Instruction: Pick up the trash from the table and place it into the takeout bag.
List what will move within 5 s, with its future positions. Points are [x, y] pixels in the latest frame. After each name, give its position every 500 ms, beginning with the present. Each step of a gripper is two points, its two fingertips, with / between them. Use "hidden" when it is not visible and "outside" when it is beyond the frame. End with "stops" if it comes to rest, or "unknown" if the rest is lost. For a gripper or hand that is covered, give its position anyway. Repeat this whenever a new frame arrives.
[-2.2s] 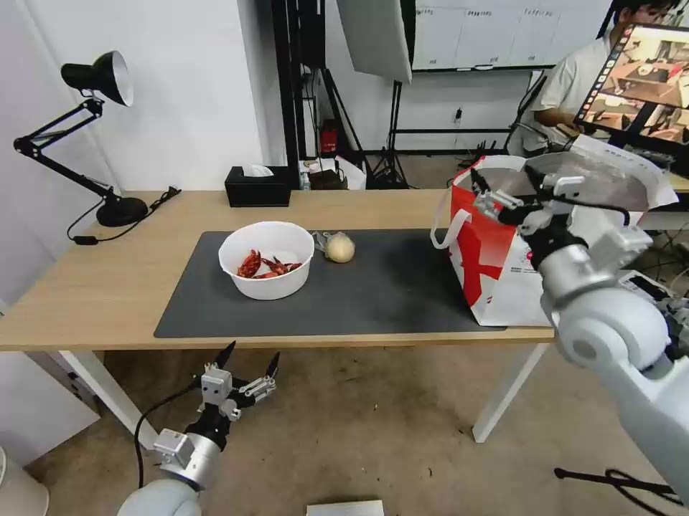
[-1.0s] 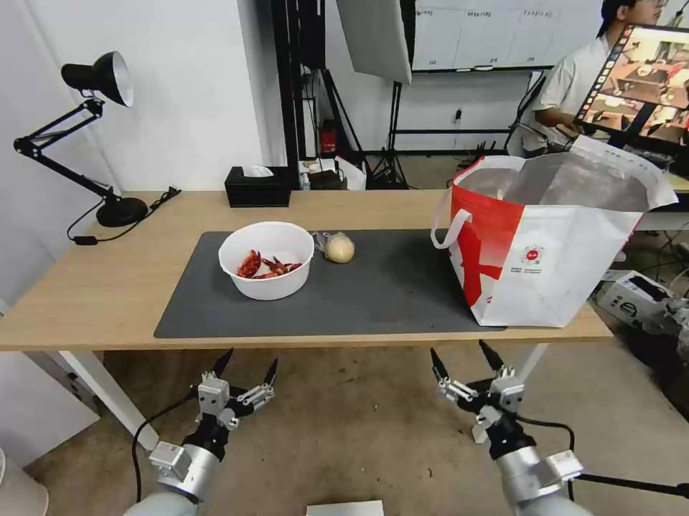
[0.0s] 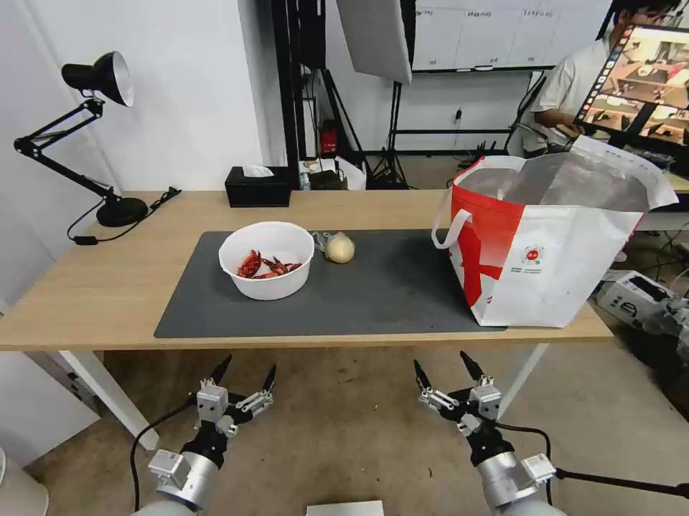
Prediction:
round bun in clear plastic wrap: [337, 246] [337, 246] [337, 246] [337, 246] [337, 246] [337, 246] [337, 246] [336, 245] [333, 244] [333, 244] [345, 235]
robot's right gripper: [461, 354]/[416, 363] [460, 353]/[415, 363] [443, 315]/[400, 328] [414, 258]/[374, 268] [387, 226]/[349, 233] [373, 227]/[337, 233] [369, 229]/[335, 237] [360, 232]/[328, 245] [352, 238]/[321, 252] [352, 238]/[321, 252] [350, 240]/[329, 249]

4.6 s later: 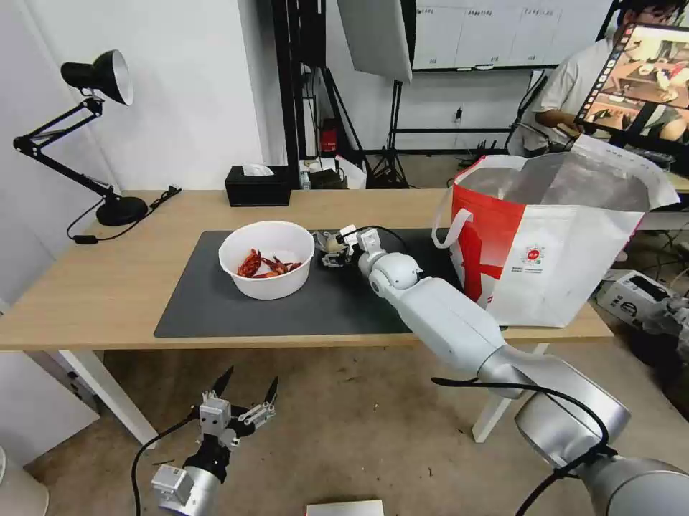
round bun in clear plastic wrap: [333, 244] [348, 233] [364, 222] [391, 201] [464, 139] [509, 141] [532, 155] [533, 159] hidden hidden hidden
robot's left gripper: [231, 370]/[278, 379] [233, 372]/[280, 382] [234, 372]/[281, 382] [235, 371]/[282, 382] [239, 373]/[287, 384] [254, 374]/[302, 386] stops
robot's right gripper: [353, 238]/[322, 252] [348, 240]/[331, 248] [362, 231]/[358, 233] [385, 196]/[381, 197] [468, 126]/[462, 127] [539, 147]/[534, 148] [542, 157]/[525, 159] [562, 160]/[509, 166] [559, 161]/[498, 168] [560, 161]/[498, 167] [563, 146]/[500, 151]

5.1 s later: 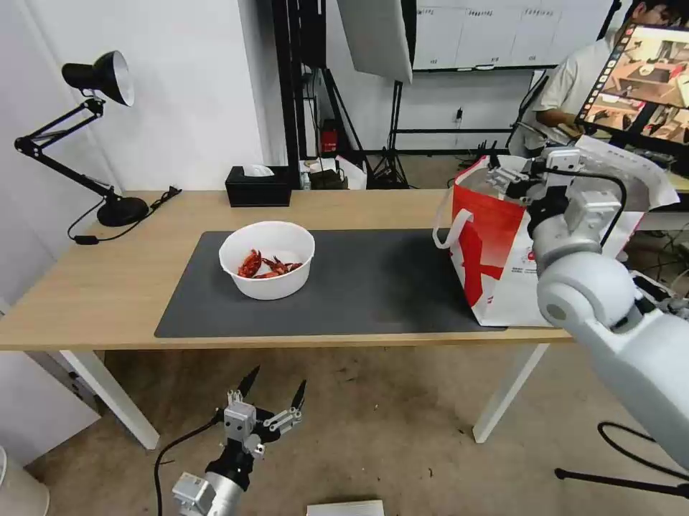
robot's left gripper: [257, 369]/[305, 382] [259, 368]/[307, 381] [258, 370]/[306, 383] [255, 366]/[303, 379] [253, 366]/[301, 378] [252, 366]/[299, 379] [239, 334]/[286, 347] [218, 263]/[263, 277] [200, 239]/[240, 242] [203, 239]/[241, 235] [207, 249]/[245, 247]
robot's right gripper: [547, 152]/[487, 155] [500, 220]/[447, 224] [514, 290]/[461, 292] [504, 333]/[451, 335] [494, 362]/[444, 363] [489, 360]/[438, 367] stops

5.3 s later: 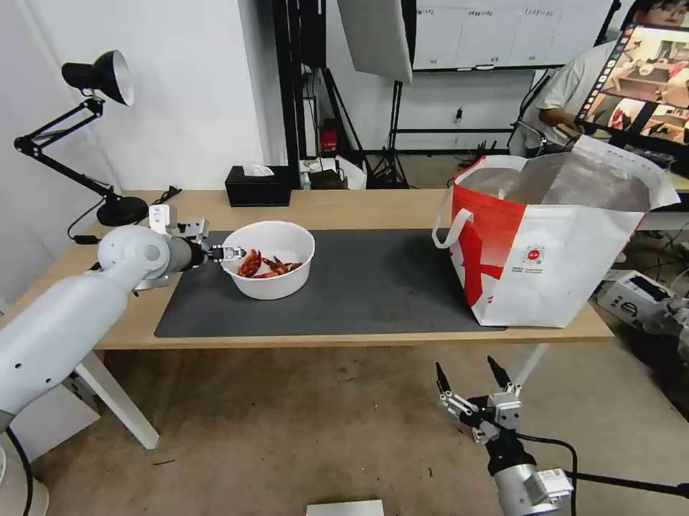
white bowl with crayfish shells: [267, 260] [266, 259] [266, 259] [269, 261] [278, 249] [303, 189] [345, 163] [437, 120] [500, 105] [521, 132] [546, 151]
robot's left gripper: [208, 254]/[246, 252] [206, 267]/[243, 261] [220, 267]/[240, 263] [236, 268]/[236, 268] [241, 255]/[242, 255] [265, 181]/[265, 181] [297, 168]/[297, 168] [372, 104]/[372, 104] [454, 108]/[454, 108] [463, 131]/[463, 131] [479, 131]/[479, 131]

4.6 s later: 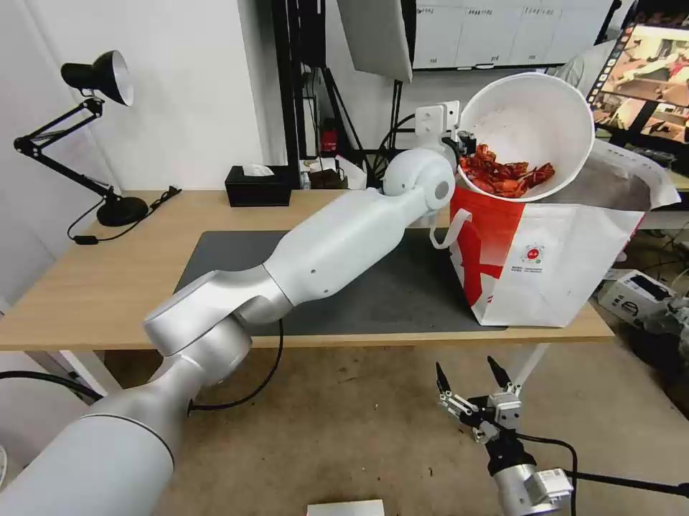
white bowl with crayfish shells: [525, 138] [551, 154] [559, 174] [549, 195] [530, 212] [511, 225] hidden hidden hidden hidden hidden
robot's left gripper: [465, 132]/[465, 132] [486, 133]/[486, 133] [506, 144]/[507, 144] [500, 170]/[500, 170] [490, 181]/[490, 182] [492, 194]/[509, 203] [483, 160]/[529, 179] [427, 141]/[475, 159] [352, 155]/[400, 170] [275, 214]/[322, 225] [230, 265]/[278, 275]

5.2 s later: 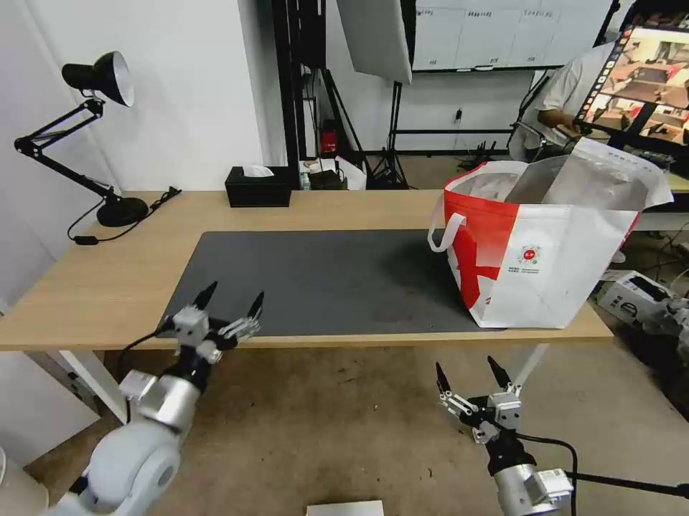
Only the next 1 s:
robot's left gripper: [216, 283]/[265, 292] [181, 329]/[232, 334] [175, 355]/[225, 357]

